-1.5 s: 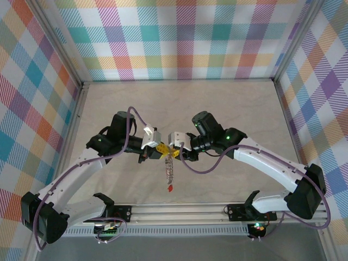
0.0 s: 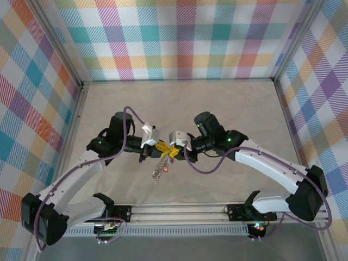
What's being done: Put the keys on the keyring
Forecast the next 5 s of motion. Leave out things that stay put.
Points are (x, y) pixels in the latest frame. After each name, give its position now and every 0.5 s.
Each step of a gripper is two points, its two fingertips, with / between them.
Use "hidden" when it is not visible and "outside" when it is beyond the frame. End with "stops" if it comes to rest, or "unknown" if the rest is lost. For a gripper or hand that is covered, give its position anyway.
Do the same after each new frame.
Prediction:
large metal keyring disc with tagged keys: (163, 164) (164, 163) (166, 163) (169, 160) (168, 157) (171, 159) (170, 161) (170, 161) (169, 162) stops
key with lilac tag: (171, 157) (170, 157) (170, 158) (170, 156) (169, 153) (174, 152) stops

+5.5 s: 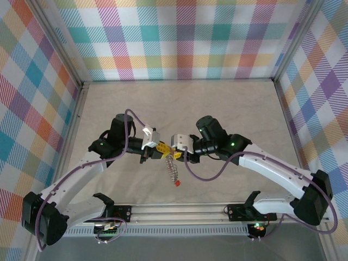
large metal keyring disc with tagged keys: (171, 165) (166, 162) (166, 162) (168, 160) (170, 160) (173, 160) (172, 160) (171, 160) (172, 160) stops
robot's right gripper: (173, 156)/(173, 151) (174, 155)/(174, 150) (172, 155)/(172, 152) (172, 153)/(172, 153) (171, 155)/(171, 150) (175, 153)/(175, 147) (176, 156)/(177, 150) (171, 158)/(172, 151) (171, 150)/(172, 150) (174, 150)/(174, 149) (175, 147)/(176, 147)

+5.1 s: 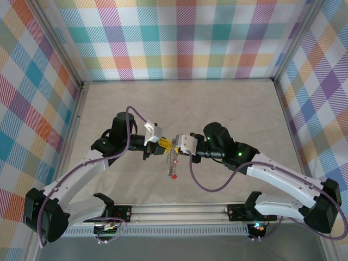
large metal keyring disc with tagged keys: (173, 157) (168, 157) (173, 151) (178, 145) (177, 145) (172, 148) (153, 153) (152, 153) (170, 149) (177, 148) (177, 148)
key with lilac tag: (175, 150) hidden hidden hidden hidden hidden hidden hidden hidden (196, 140) (196, 140)
robot's left gripper: (171, 147)/(171, 147) (171, 145)/(171, 145) (170, 141)/(170, 141) (166, 128)/(172, 146) (137, 123)/(154, 130) (111, 129)/(131, 126) (99, 130)/(120, 127) (99, 130)/(120, 128) (101, 131)/(121, 128) (105, 132)/(124, 129) (105, 133)/(124, 129)
robot's right gripper: (176, 147)/(176, 147) (177, 142)/(177, 142) (178, 138)/(178, 137) (178, 129)/(178, 129) (181, 125)/(180, 124) (179, 127)/(179, 127) (153, 136)/(153, 136) (155, 138)/(155, 138) (183, 136)/(183, 136) (202, 141)/(202, 139) (209, 134)/(212, 129)

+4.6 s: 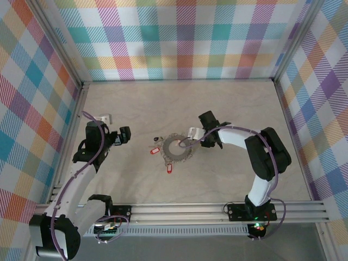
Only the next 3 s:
robot's left gripper: (106, 132)/(125, 129) (105, 131)/(124, 128) (107, 135)/(126, 131) (111, 133)/(129, 132) (113, 130)/(131, 129) stops
robot's right gripper: (205, 140)/(205, 136) (208, 130)/(213, 122) (222, 131)/(242, 127) (230, 131)/(248, 130) (231, 124)/(249, 125) stops

